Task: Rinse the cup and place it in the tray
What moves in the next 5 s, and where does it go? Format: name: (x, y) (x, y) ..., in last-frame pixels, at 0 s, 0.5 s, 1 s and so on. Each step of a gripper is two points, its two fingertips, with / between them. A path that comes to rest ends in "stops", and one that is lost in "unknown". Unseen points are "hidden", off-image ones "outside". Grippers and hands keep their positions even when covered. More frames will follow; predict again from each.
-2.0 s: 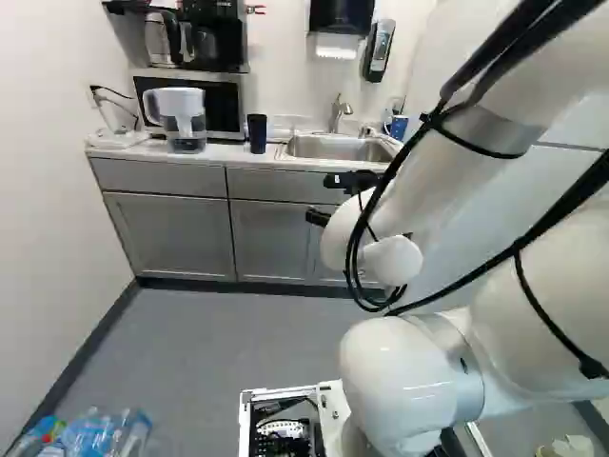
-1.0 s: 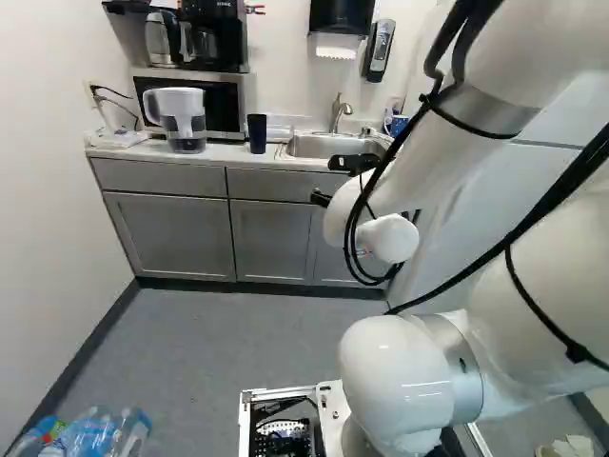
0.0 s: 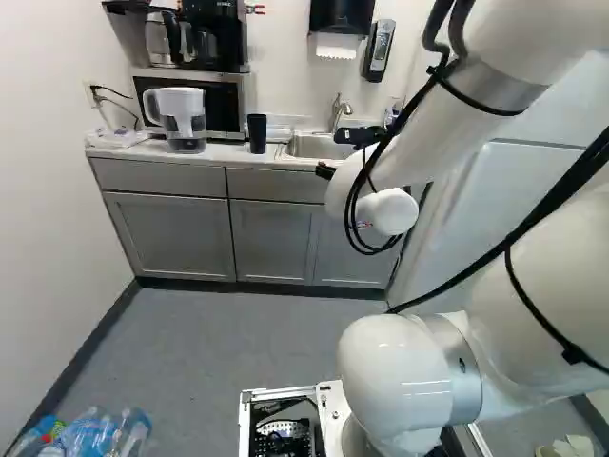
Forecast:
black gripper with orange tips: (319, 170)/(376, 175) (319, 161)/(376, 166) (319, 155)/(377, 160) (320, 149)/(377, 154) (320, 144)/(377, 148) (320, 138)/(377, 142) (320, 133)/(377, 137) (320, 129)/(377, 133) (320, 125)/(377, 129) (321, 120)/(377, 124) (321, 115)/(377, 119)

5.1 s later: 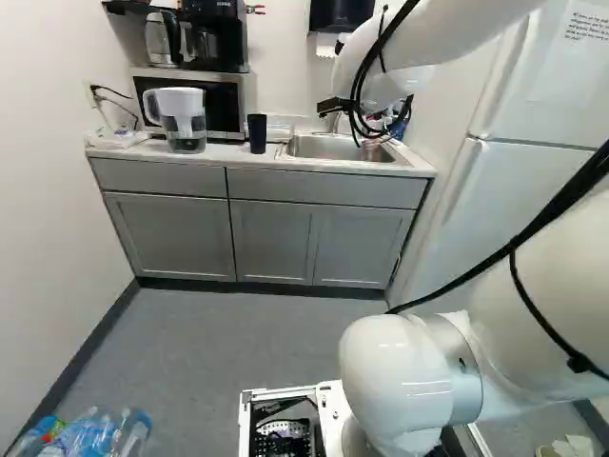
metal faucet handle: hidden hidden hidden hidden hidden hidden hidden hidden (347, 105) (357, 106) (370, 108)

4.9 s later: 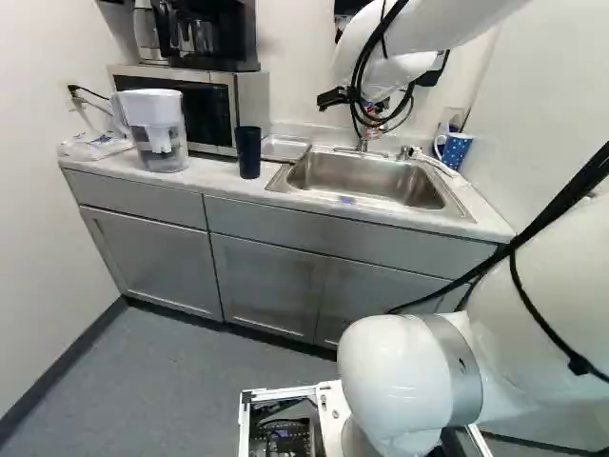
metal faucet handle: (367, 108) (379, 109) (386, 109) stops
black gripper with orange tips: (322, 109)/(377, 112) (322, 109)/(377, 112) (322, 109)/(377, 112) (322, 109)/(377, 112) (322, 109)/(376, 112) (322, 107)/(376, 111) (326, 106)/(378, 109) (332, 105)/(383, 109) (337, 103)/(387, 107) (340, 103)/(391, 107) (344, 104)/(393, 108)

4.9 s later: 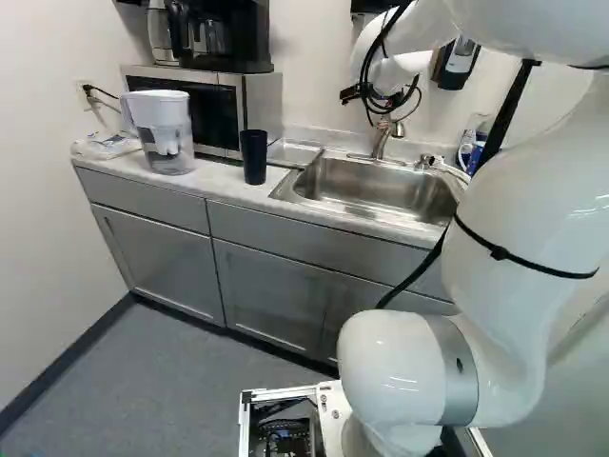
black gripper with orange tips: (344, 104)/(393, 108) (347, 106)/(395, 110) (347, 108)/(395, 111) (346, 108)/(394, 111) (347, 107)/(395, 111) (348, 104)/(396, 108) (349, 101)/(397, 105) (350, 99)/(397, 103) (347, 97)/(395, 101) (339, 98)/(388, 102) (328, 108)/(379, 111)

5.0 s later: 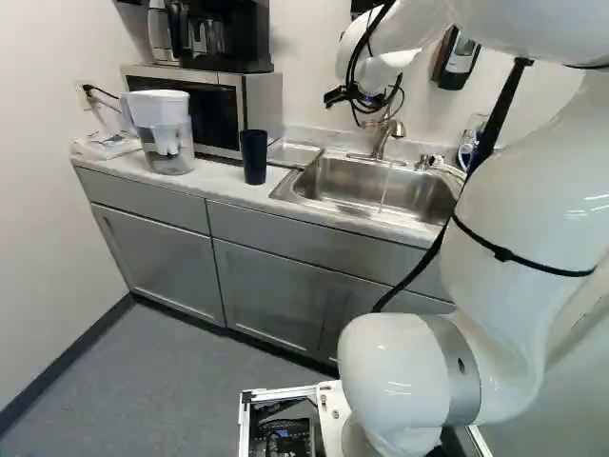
black gripper with orange tips: (328, 108)/(379, 111) (330, 135)/(380, 137) (344, 160)/(392, 160) (357, 173)/(408, 173) (370, 187)/(424, 187) (370, 187)/(424, 187) (370, 187)/(424, 187) (357, 182)/(408, 181) (339, 176)/(386, 174) (321, 174)/(368, 171) (305, 176)/(351, 168)

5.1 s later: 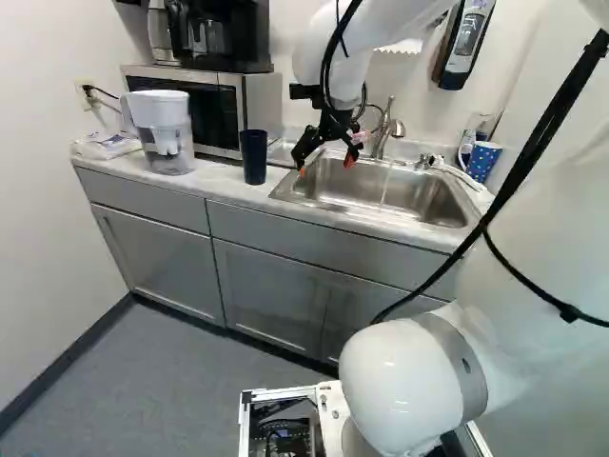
black gripper with orange tips: (302, 176)/(347, 168) (285, 178)/(330, 167) (270, 177)/(315, 164) (261, 171)/(306, 159) (254, 161)/(299, 152) (247, 152)/(292, 145) (243, 151)/(287, 144) (242, 162)/(286, 154) (240, 170)/(285, 163) (237, 169)/(283, 164) (235, 167)/(281, 163)

